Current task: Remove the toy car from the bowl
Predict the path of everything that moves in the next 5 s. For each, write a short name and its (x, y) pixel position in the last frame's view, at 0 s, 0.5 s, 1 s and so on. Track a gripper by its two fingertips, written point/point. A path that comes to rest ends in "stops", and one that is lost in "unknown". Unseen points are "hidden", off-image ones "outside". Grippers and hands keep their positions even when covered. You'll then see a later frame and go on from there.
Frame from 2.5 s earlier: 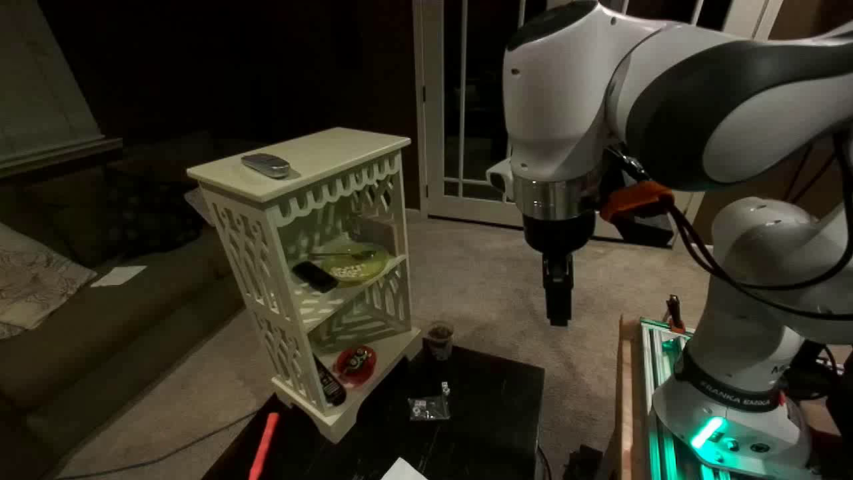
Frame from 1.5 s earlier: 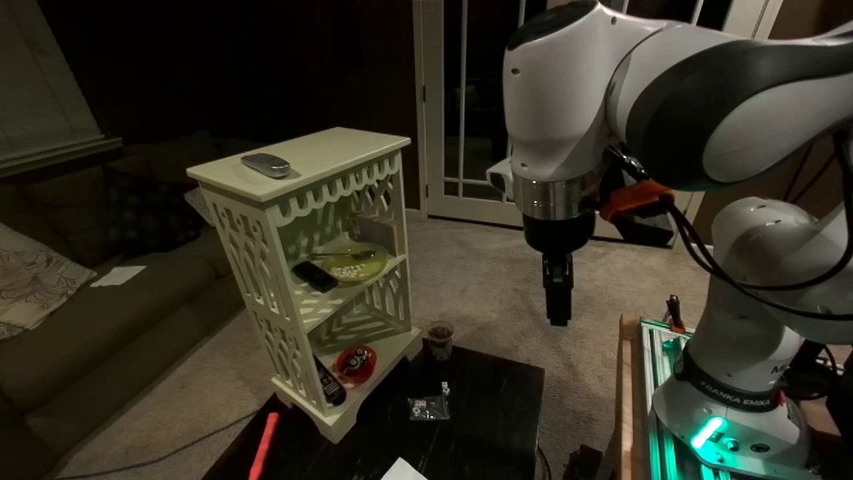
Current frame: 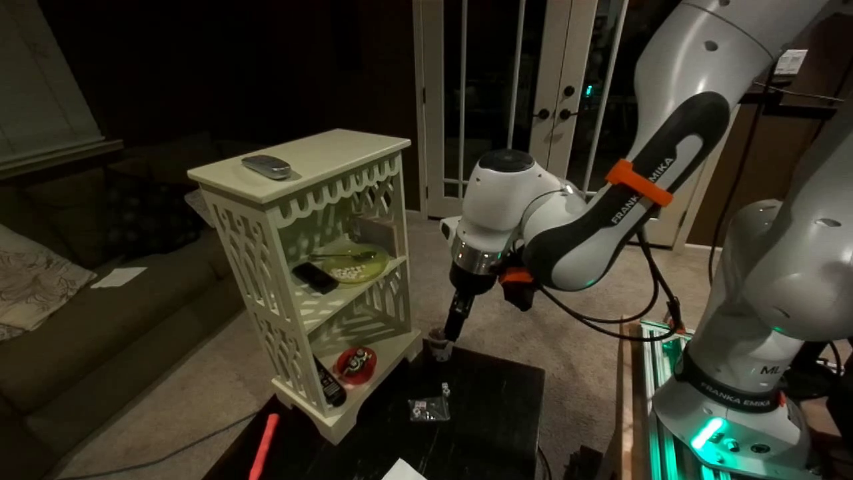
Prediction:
gripper: (462, 304)/(449, 335) (450, 298)/(432, 325) (441, 302)/(419, 320) (436, 347)/(414, 366) (422, 347)/(402, 365) (402, 355)/(386, 373) (380, 346)/(363, 361) (373, 342)/(353, 352) (375, 336)/(354, 342) (378, 329)/(357, 339) (370, 329)/(348, 344)

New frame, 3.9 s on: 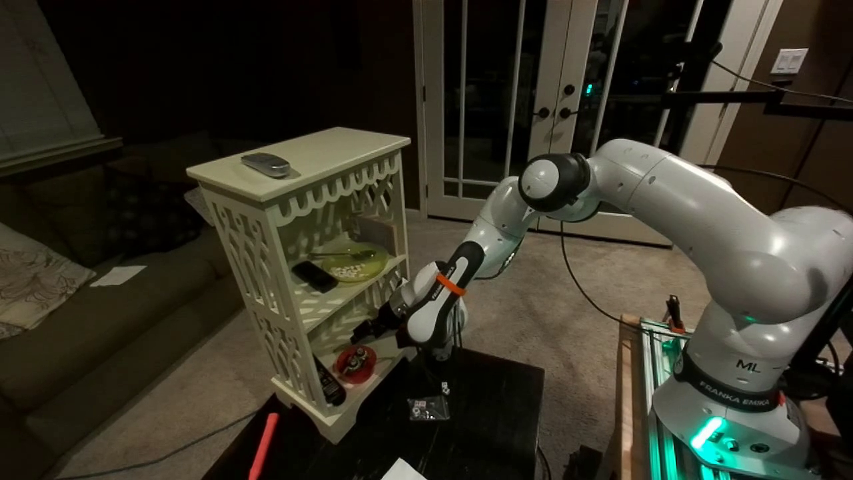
small black and white toy car: (355, 363) (355, 363) (355, 363) (355, 363) (355, 363) (355, 363) (355, 363) (350, 364) (341, 362) (350, 359) (379, 373)
gripper: (375, 336)/(354, 341) (377, 332)/(356, 340) (373, 327)/(351, 340) (370, 332)/(349, 348) (370, 336)/(350, 352) (367, 341)/(348, 356) (360, 347)/(351, 355) (355, 351)/(348, 356) (340, 343)/(333, 348) (350, 338)/(343, 343) (377, 350)/(372, 356)

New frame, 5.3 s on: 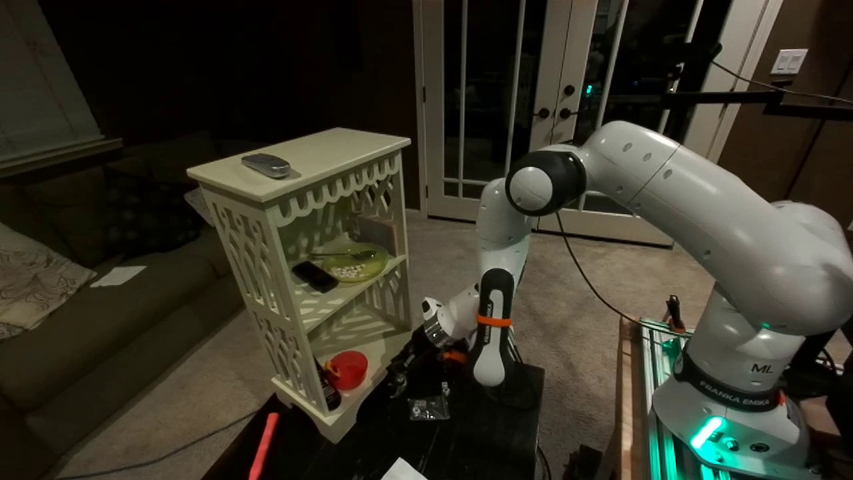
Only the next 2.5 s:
small black and white toy car: (397, 385) (404, 402) (411, 420) (410, 445) stops
gripper: (393, 363)/(389, 370) (394, 382)/(389, 387) (408, 400)/(403, 407) (405, 428)/(399, 435) (399, 425)/(394, 434) (402, 414)/(391, 435)

